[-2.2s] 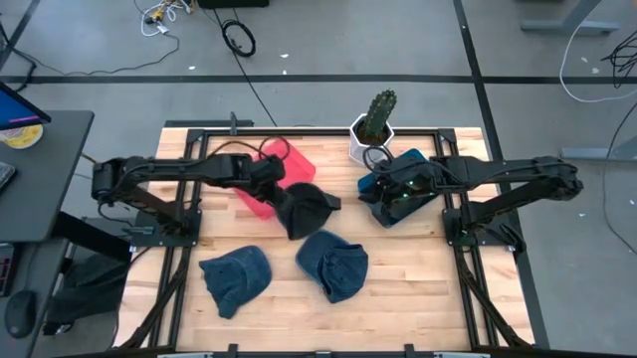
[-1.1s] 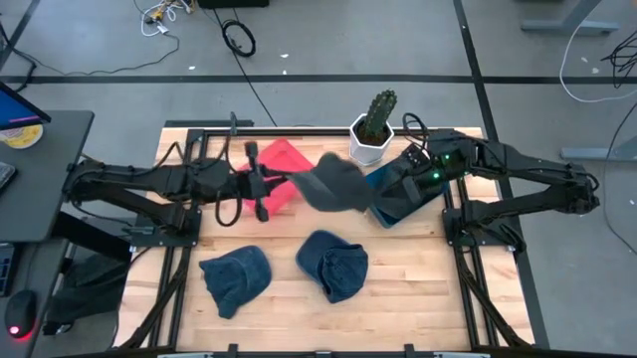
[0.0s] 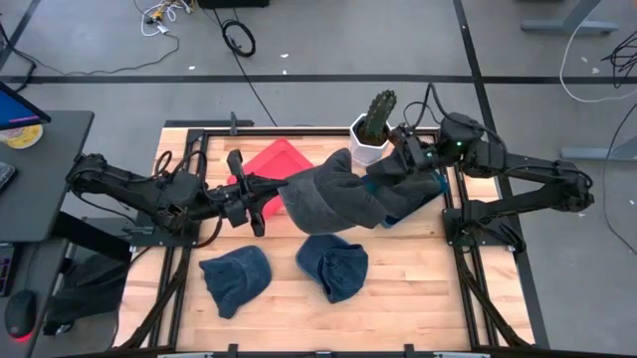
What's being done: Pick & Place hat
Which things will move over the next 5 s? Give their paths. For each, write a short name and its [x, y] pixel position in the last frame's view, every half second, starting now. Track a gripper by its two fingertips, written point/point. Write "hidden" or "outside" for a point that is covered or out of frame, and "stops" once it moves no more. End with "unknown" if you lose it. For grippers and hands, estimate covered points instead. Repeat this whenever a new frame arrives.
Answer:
dark gray cap: [331, 195] [332, 196] [333, 195] [338, 191] [362, 195] [392, 202] [398, 196] [403, 190] stops
robot's left gripper: [288, 183]/[289, 184] [289, 182]/[289, 183] [289, 183]/[290, 184] [289, 181]/[290, 184] [287, 171]/[293, 192] [287, 172]/[293, 194] [287, 173]/[293, 193] [287, 173]/[293, 192] [287, 166]/[293, 185] [287, 158]/[294, 177] [287, 158]/[294, 177]
robot's right gripper: [368, 170]/[362, 179] [358, 169]/[348, 181] [362, 164]/[358, 168] [364, 171]/[364, 171] [382, 172]/[382, 172] [405, 189]/[405, 189] [407, 186]/[407, 186] [406, 177]/[406, 177] [411, 166]/[411, 166] stops

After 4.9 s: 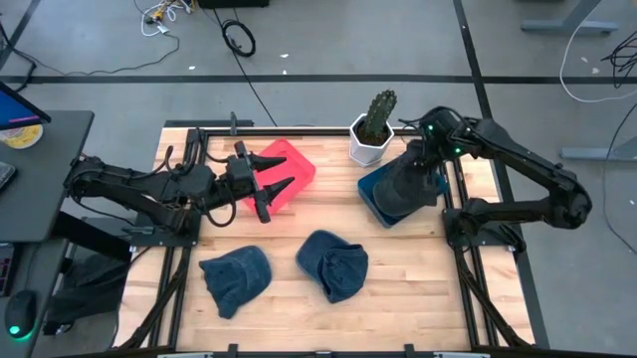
robot's right gripper: [408, 167]/[408, 167] [404, 165]/[404, 165] [401, 161]/[401, 161] [395, 170]/[395, 170] [395, 180]/[395, 180] [403, 188]/[403, 188] [404, 190]/[404, 190] [404, 189]/[404, 186] [404, 184]/[407, 169] [408, 180]/[413, 161] [416, 199]/[417, 198]

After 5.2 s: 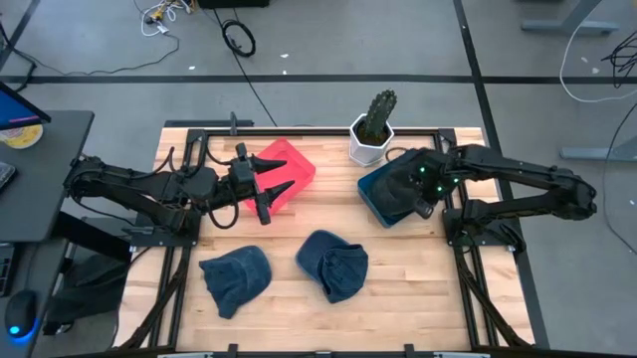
robot's left gripper: [287, 162]/[294, 180] [287, 162]/[294, 180] [287, 162]/[294, 180] [287, 162]/[294, 180] [286, 167]/[294, 184] [277, 199]/[286, 205] [246, 257]/[259, 257] [215, 289]/[232, 288] [231, 287]/[248, 286] [228, 266]/[243, 265] [229, 264]/[243, 264]
robot's right gripper: [418, 202]/[418, 202] [417, 202]/[417, 202] [420, 194]/[420, 194] [418, 192]/[418, 191] [414, 185]/[420, 176] [379, 189]/[382, 178] [375, 197]/[374, 183] [372, 200]/[369, 184] [372, 203]/[369, 187] [366, 202]/[363, 188] [359, 198]/[357, 185]

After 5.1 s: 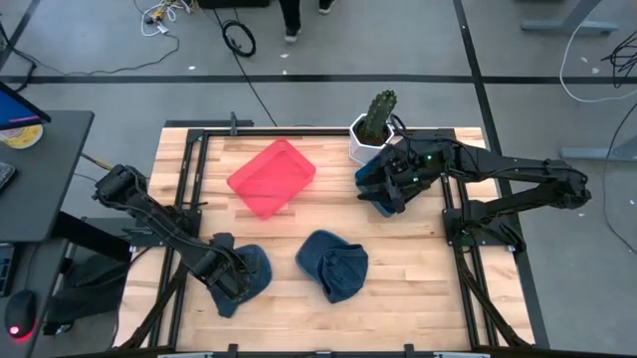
blue denim cap: [238, 278] [244, 274] [253, 246] [261, 190] [268, 158] [274, 160] [276, 166] [277, 171] [278, 177] stops
robot's left gripper: [230, 264]/[241, 264] [243, 264]/[243, 264] [254, 254]/[255, 254] [264, 191]/[264, 191] [267, 151]/[268, 151] [275, 156]/[275, 156] [274, 163]/[274, 163] [274, 162]/[274, 162] [278, 167]/[278, 167] stops

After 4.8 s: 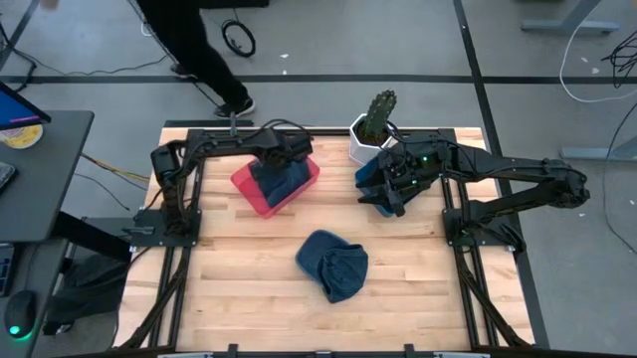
blue denim cap: [333, 266] [333, 266] [333, 266] [333, 266] [333, 266] [333, 266] [339, 262] [338, 237] [329, 209] [320, 191] [318, 188]
robot's left gripper: [280, 166]/[280, 166] [278, 164]/[282, 163] [277, 152]/[291, 152] [288, 176]/[298, 185] [288, 189]/[297, 201] [288, 190]/[297, 202] [288, 192]/[297, 205] [291, 193]/[300, 206] [313, 212]/[313, 233] [317, 207]/[319, 227] [314, 189]/[320, 208]
robot's right gripper: [358, 201]/[356, 187] [358, 201]/[356, 187] [359, 201]/[357, 187] [369, 211]/[369, 198] [365, 242]/[365, 226] [356, 259]/[358, 240] [357, 258]/[357, 257] [358, 230]/[358, 230] [347, 189]/[347, 189] [343, 174]/[343, 174] [343, 174]/[343, 174]

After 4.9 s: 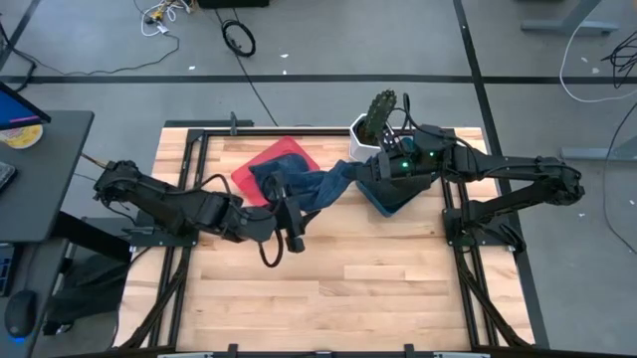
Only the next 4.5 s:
blue denim cap: [318, 188] [317, 188] [297, 180] [276, 173] [261, 168] [272, 172] [273, 175] [272, 176] stops
robot's left gripper: [314, 190]/[320, 209] [321, 196]/[322, 201] [323, 199]/[323, 199] [302, 171]/[303, 171] [268, 144]/[269, 144] [280, 147]/[280, 146] [280, 153]/[281, 153] [266, 160]/[267, 159] [264, 161]/[265, 161] [251, 177]/[252, 177]
robot's right gripper: [343, 174]/[343, 174] [343, 175]/[343, 176] [347, 181]/[343, 177] [353, 202]/[348, 189] [353, 200]/[347, 187] stops

